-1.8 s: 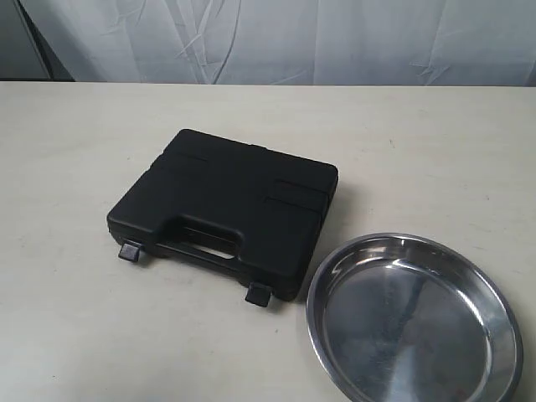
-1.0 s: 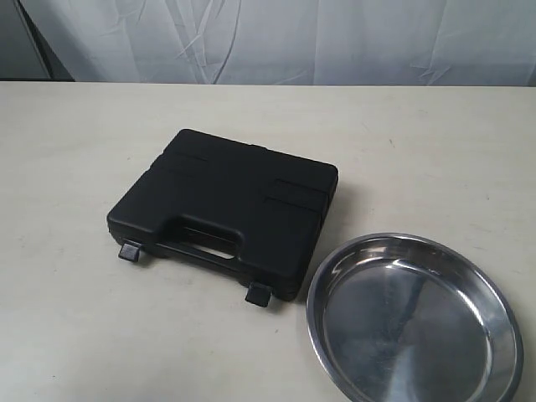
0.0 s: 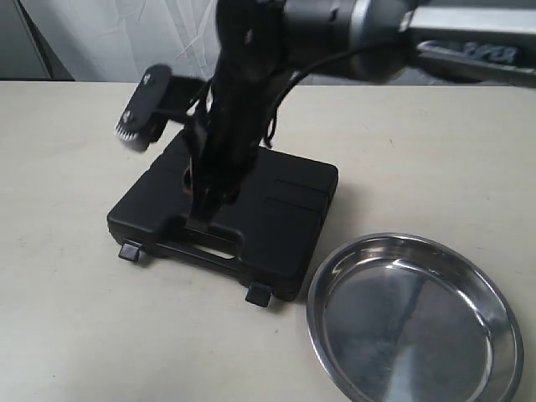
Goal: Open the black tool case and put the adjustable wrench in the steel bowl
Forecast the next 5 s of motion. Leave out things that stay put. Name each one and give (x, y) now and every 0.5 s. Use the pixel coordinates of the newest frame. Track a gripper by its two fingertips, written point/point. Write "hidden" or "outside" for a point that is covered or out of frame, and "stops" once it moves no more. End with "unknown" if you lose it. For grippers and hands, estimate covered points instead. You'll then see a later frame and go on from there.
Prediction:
black tool case: (224, 214) (224, 214) (224, 214) (224, 214) (224, 214) (224, 214) (224, 214) (224, 214) (224, 214) (221, 212) (211, 208)
robot's right gripper: (182, 205)/(194, 173) (177, 259)/(186, 226) (167, 270)/(178, 237) (172, 282)/(182, 250) (173, 267)/(178, 250) (173, 266)/(178, 250) (171, 277)/(182, 242) (172, 278)/(183, 242) (175, 269)/(180, 253) (173, 265)/(179, 249) (162, 231)/(168, 214)

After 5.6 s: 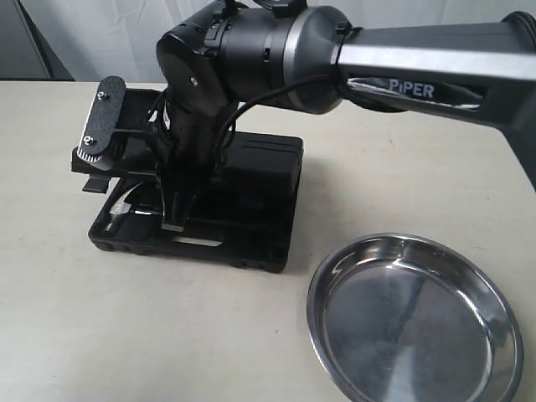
black tool case: (194, 201) (192, 208) (189, 218) (189, 206) (189, 187) (190, 173) (203, 153) (218, 154) (226, 166) (224, 186) (223, 202)
adjustable wrench with black handle: hidden (214, 208) (213, 219) (211, 221) (210, 208) (210, 205) (215, 203) (221, 209) (223, 216) (220, 219) (218, 222)
robot's right gripper: (156, 187)/(160, 171) (155, 181)/(159, 165) (150, 192)/(154, 175) (157, 141)/(159, 128) (161, 100)/(163, 88) (166, 75)/(167, 63) (204, 18)/(205, 16) (224, 46)/(239, 11) (258, 60)/(272, 27) (267, 82)/(289, 43) (241, 105)/(241, 105)

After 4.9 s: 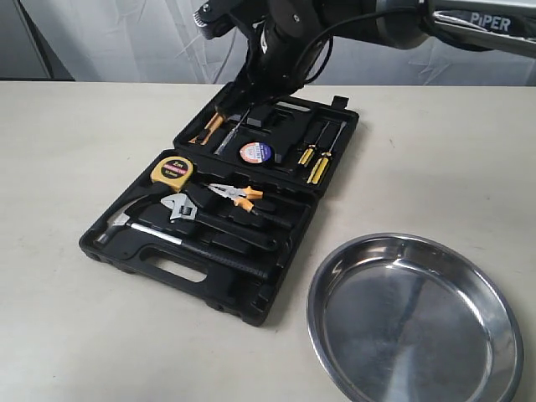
robot's right gripper: (247, 91)/(248, 90) (226, 195)/(226, 195) (109, 129)/(109, 129) (211, 63)/(211, 63) (269, 182)/(270, 182) (133, 222)/(134, 222) (157, 125)/(157, 125) (188, 214)/(208, 188) (183, 218)/(202, 192) (183, 234)/(201, 207) (187, 230)/(197, 217)

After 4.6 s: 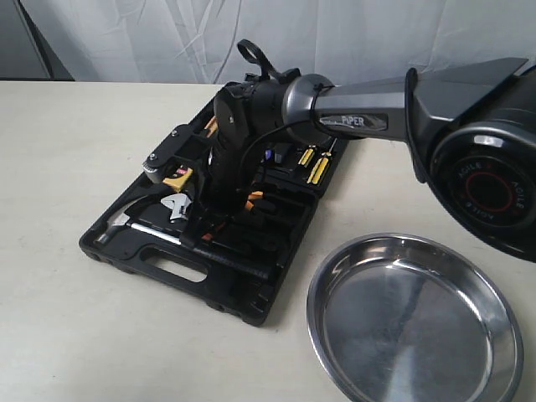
adjustable wrench with black handle: (218, 222) (217, 213) (216, 205) (214, 196) (307, 244) (371, 290) (387, 318) (393, 326) (400, 335) (403, 339) (403, 339)
robot's right gripper: (183, 235)/(201, 209) (187, 230)/(197, 217) (183, 213)/(193, 199) (176, 198)/(187, 185) (226, 188)/(240, 175) (333, 292)/(350, 281) (352, 318)/(370, 308) (346, 321)/(376, 305) (322, 262)/(341, 254) (317, 199)/(317, 199) (315, 179)/(316, 179)

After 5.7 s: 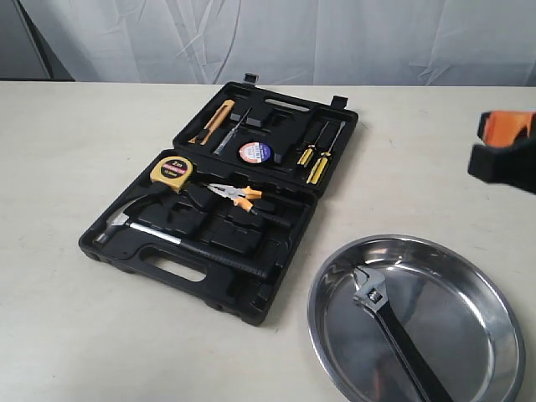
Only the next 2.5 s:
robot's right gripper: (481, 114)/(481, 114) outside outside outside stops

